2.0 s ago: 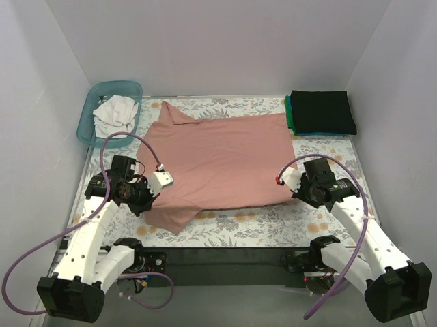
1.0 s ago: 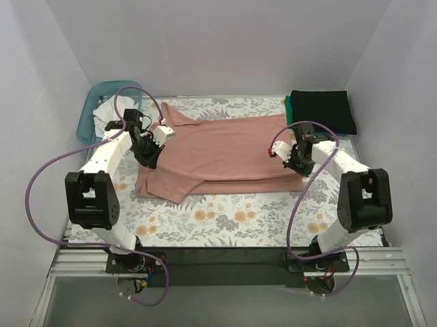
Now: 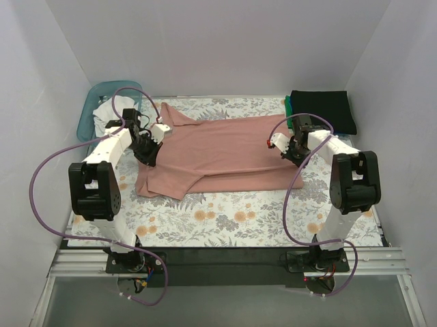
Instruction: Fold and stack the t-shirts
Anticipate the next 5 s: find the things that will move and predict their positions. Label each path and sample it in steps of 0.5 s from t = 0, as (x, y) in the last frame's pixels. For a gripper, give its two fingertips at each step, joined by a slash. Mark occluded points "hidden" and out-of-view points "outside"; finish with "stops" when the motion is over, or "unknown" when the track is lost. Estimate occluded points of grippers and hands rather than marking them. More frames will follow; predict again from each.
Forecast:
robot's left gripper: (157, 168)/(157, 168) (153, 169)/(158, 168) (157, 187)/(164, 182) (151, 192)/(159, 185) (152, 191)/(159, 184) (153, 187)/(159, 182) (156, 176)/(156, 176) (166, 145)/(166, 145) (169, 148)/(174, 141) (180, 171)/(186, 162) (181, 174)/(188, 164)
robot's right gripper: (299, 166)/(299, 166) (293, 157)/(298, 150) (246, 165)/(249, 161) (218, 183)/(221, 177) (227, 190)/(230, 185) (233, 186)/(236, 182) (240, 183)/(244, 179) (244, 184)/(248, 180) stops

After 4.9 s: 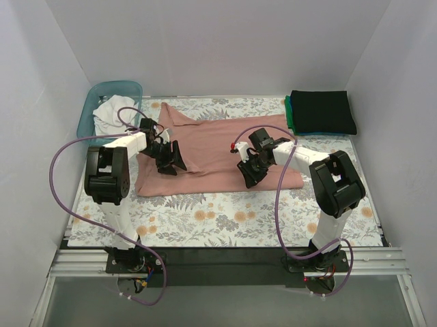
pink t-shirt: (216, 155) (216, 155) (216, 155) (216, 155) (216, 155) (216, 155) (216, 155) (216, 155) (216, 155) (216, 157) (216, 175)
robot's left gripper: (181, 174)/(188, 165) (177, 176)/(185, 166) (182, 161)/(182, 161) (189, 147)/(191, 145) (179, 172)/(187, 163) (182, 167)/(184, 165) (190, 151)/(190, 151) (197, 146)/(201, 141) (169, 150)/(174, 143) (159, 174)/(166, 168) (158, 182)/(167, 176)
robot's right gripper: (247, 186)/(250, 183) (247, 187)/(251, 183) (248, 186)/(251, 183) (248, 187)/(251, 183) (248, 187)/(251, 184) (248, 187)/(251, 184) (248, 187)/(251, 184) (248, 187)/(251, 184) (268, 175)/(271, 173) (272, 178)/(274, 176) (273, 188)/(278, 184)

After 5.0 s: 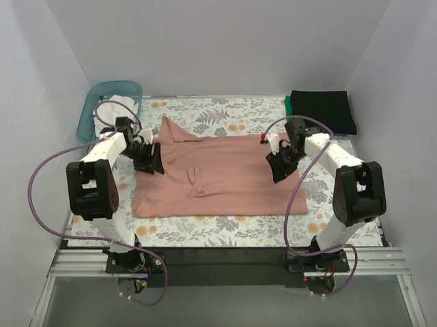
pink t-shirt: (216, 176) (216, 176) (216, 176) (216, 176) (216, 176) (216, 176) (216, 176) (217, 174) (218, 176) (219, 182) (221, 187)
robot's left gripper: (158, 176)/(167, 170) (159, 129)/(166, 121) (158, 124)/(164, 116) (158, 124)/(165, 115) (162, 124)/(169, 115) (165, 119)/(169, 114) (170, 113)/(170, 113) (164, 108)/(164, 108) (159, 117)/(159, 117) (155, 156)/(155, 156) (153, 188)/(153, 188)
robot's right gripper: (274, 182)/(278, 178) (280, 141)/(285, 138) (284, 135)/(290, 133) (283, 133)/(290, 132) (285, 133)/(287, 132) (285, 132)/(285, 132) (284, 133)/(284, 133) (288, 130)/(288, 130) (292, 135)/(292, 135) (296, 151)/(296, 151) (296, 171)/(296, 171)

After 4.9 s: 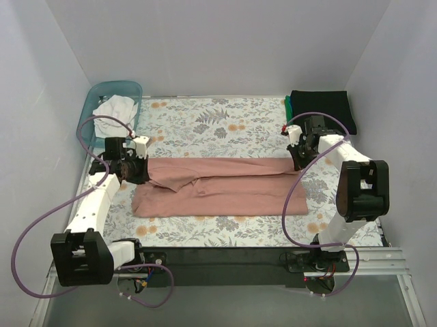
robot's left gripper: (153, 179)/(153, 179) (153, 186)/(153, 186) (154, 176)/(154, 176) (156, 198)/(156, 198) (157, 200)/(157, 200) (168, 169)/(170, 168) (184, 195)/(187, 195) (182, 197)/(187, 197) (186, 192)/(186, 192) (193, 201)/(193, 201) (182, 192)/(188, 189)
robot's right gripper: (296, 168)/(296, 168) (297, 171)/(297, 171) (300, 168)/(300, 168) (299, 175)/(299, 175) (298, 176)/(300, 175) (294, 169)/(300, 164) (290, 169)/(294, 166) (290, 169)/(293, 167) (290, 169)/(293, 167) (290, 169)/(293, 167) (287, 173)/(289, 171)

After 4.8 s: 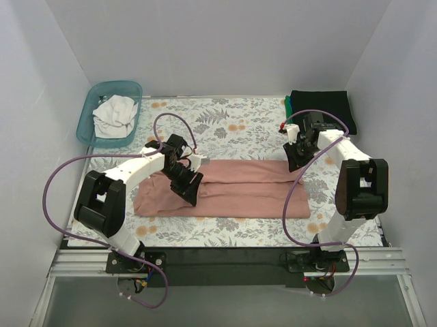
pink t-shirt: (221, 189) (223, 181) (225, 174) (226, 168) (226, 168) (221, 183) (218, 169) (214, 161) stops
robot's left gripper: (192, 205)/(199, 203) (173, 192)/(178, 190) (180, 159)/(183, 157) (181, 134)/(187, 130) (185, 147)/(187, 145) (190, 149)/(193, 148) (200, 132)/(203, 130) (192, 140)/(201, 135) (182, 183)/(192, 186) (183, 223)/(189, 232) (187, 223)/(193, 232)
robot's right gripper: (290, 170)/(293, 168) (285, 178)/(286, 177) (291, 198)/(292, 196) (269, 187)/(270, 186) (261, 203)/(261, 203) (228, 210)/(228, 210) (238, 174)/(238, 174) (234, 158)/(235, 158) (243, 187)/(244, 180) (248, 221)/(247, 215) (246, 220)/(245, 214)

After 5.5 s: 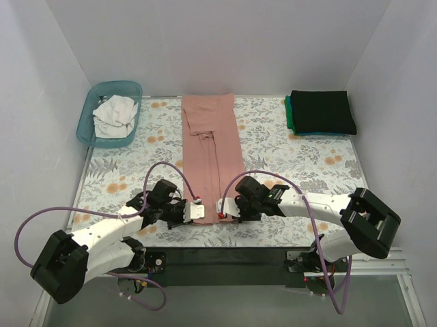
pink t-shirt: (214, 161) (214, 161) (214, 161) (214, 161) (214, 161) (214, 164) (214, 160) (214, 151) (213, 143) stops
robot's left gripper: (188, 228)/(189, 229) (188, 228)/(188, 228) (188, 228)/(188, 229) (188, 228)/(188, 229) (188, 229)/(188, 229) (186, 230)/(187, 231) (190, 219)/(191, 220) (189, 180)/(189, 180) (188, 150)/(189, 151) (182, 142)/(190, 145) (187, 166)/(193, 170)
robot's right gripper: (243, 216)/(243, 216) (251, 229)/(250, 217) (250, 228)/(249, 218) (247, 227)/(245, 215) (241, 217)/(241, 217) (247, 223)/(247, 223) (247, 208)/(247, 208) (241, 176)/(241, 176) (238, 143)/(238, 143) (235, 140)/(237, 127) (241, 162)/(241, 153)

